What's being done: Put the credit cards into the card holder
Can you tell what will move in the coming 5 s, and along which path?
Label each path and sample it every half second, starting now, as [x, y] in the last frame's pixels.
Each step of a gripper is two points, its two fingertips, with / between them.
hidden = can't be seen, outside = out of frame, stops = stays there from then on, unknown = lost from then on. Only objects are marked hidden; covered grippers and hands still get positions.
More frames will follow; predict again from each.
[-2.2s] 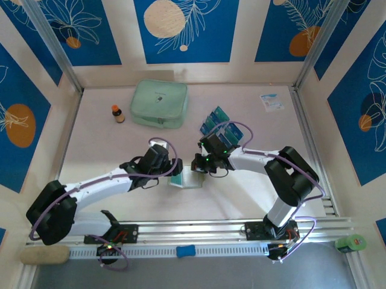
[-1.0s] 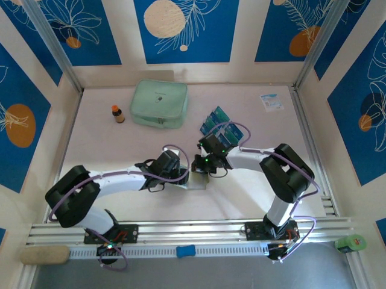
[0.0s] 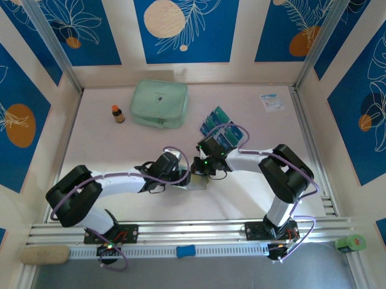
robot's left gripper: [171, 173]/[187, 176] [172, 174]/[184, 176] [172, 173]/[183, 176] [171, 173]/[184, 176] [167, 168]/[184, 170] [157, 169]/[174, 170] [157, 174]/[174, 175] stops
robot's right gripper: [193, 172]/[193, 172] [193, 171]/[193, 171] [193, 169]/[199, 170] [190, 170]/[195, 171] [184, 166]/[192, 169] [172, 167]/[180, 170] [171, 167]/[180, 170] [180, 155]/[188, 159] [206, 131]/[216, 132] [224, 139]/[229, 138] [224, 140]/[229, 139]

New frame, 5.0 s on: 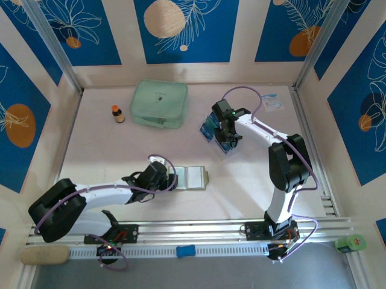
blue credit card: [224, 144] [222, 142] [215, 142] [199, 154] [190, 172] [189, 172] [189, 172] [189, 174] [190, 176] stops
robot's right gripper: [224, 140]/[229, 139] [225, 140]/[225, 140] [220, 132]/[220, 132] [203, 158]/[203, 158] [193, 169]/[193, 169] [194, 170]/[195, 170] [194, 170]/[194, 170] [194, 172]/[194, 172] stops

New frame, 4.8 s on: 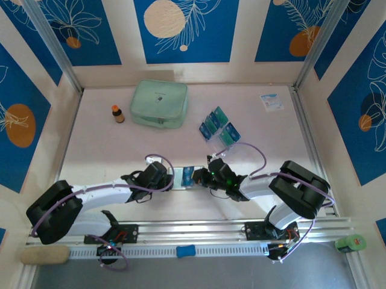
blue credit card: [188, 176] [188, 177] [188, 178] [186, 179] [181, 179] [181, 179] [179, 179] [175, 179] stops
robot's left gripper: [151, 178]/[168, 179] [151, 178]/[168, 179] [151, 178]/[168, 179] [151, 178]/[168, 179] [151, 178]/[168, 179] [150, 178]/[168, 179] [150, 178]/[168, 179] [149, 176]/[167, 177] [145, 178]/[163, 177] stops
robot's right gripper: [194, 175]/[194, 175] [193, 175]/[193, 175] [194, 177]/[195, 177] [192, 177]/[193, 178] [187, 178]/[187, 178] [191, 174]/[193, 174] [186, 176]/[187, 176] [178, 178]/[178, 178] [182, 174]/[182, 174] [181, 175]/[181, 175] [176, 177]/[176, 177]

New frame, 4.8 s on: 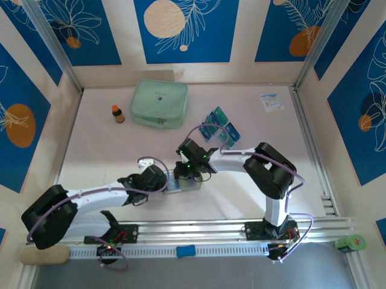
robot's right gripper: [176, 176]/[177, 176] [176, 174]/[176, 174] [180, 178]/[180, 178] [176, 181]/[176, 181] [181, 173]/[185, 173] [198, 173]/[207, 172] [205, 174]/[205, 174] [206, 176]/[212, 176] [198, 168]/[199, 168] [185, 173]/[185, 173] [184, 175]/[184, 175]

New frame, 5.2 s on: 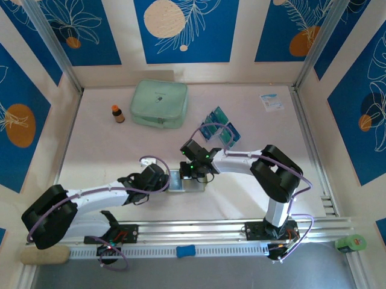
robot's left gripper: [146, 179]/[163, 178] [146, 171]/[164, 170] [160, 166]/[177, 167] [165, 168]/[182, 169] [167, 173]/[184, 175] [167, 173]/[185, 176] [166, 176]/[184, 179] [166, 177]/[182, 179] [166, 176]/[182, 179] [166, 176]/[182, 179] [161, 173]/[179, 175]
robot's right gripper: [183, 175]/[183, 175] [183, 175]/[183, 175] [185, 172]/[185, 172] [198, 167]/[198, 167] [198, 169]/[199, 169] [193, 173]/[193, 173] [192, 174]/[192, 174] [193, 171]/[198, 172] [191, 171]/[197, 173] [189, 173]/[194, 174] [184, 172]/[192, 174]

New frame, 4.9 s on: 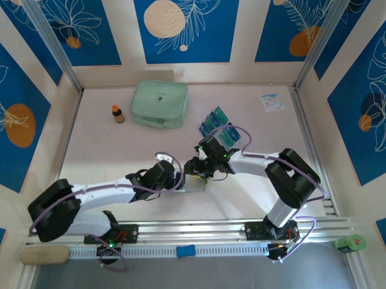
green credit card: [227, 139] [227, 139] [227, 139] [227, 139] [227, 139] [227, 139] [227, 139] [226, 140] [225, 140] [215, 148] [200, 161]
robot's left gripper: [163, 173]/[181, 176] [153, 171]/[172, 173] [150, 173]/[168, 174] [150, 176]/[169, 177] [151, 179]/[169, 180] stops
robot's right gripper: [185, 172]/[192, 174] [174, 169]/[184, 172] [168, 171]/[178, 174] [166, 169]/[176, 172] [168, 164]/[178, 168] [197, 138]/[207, 140] [220, 135]/[227, 134] [226, 135]/[233, 133] [226, 135]/[228, 135] [224, 134]/[224, 134] [211, 130]/[211, 130]

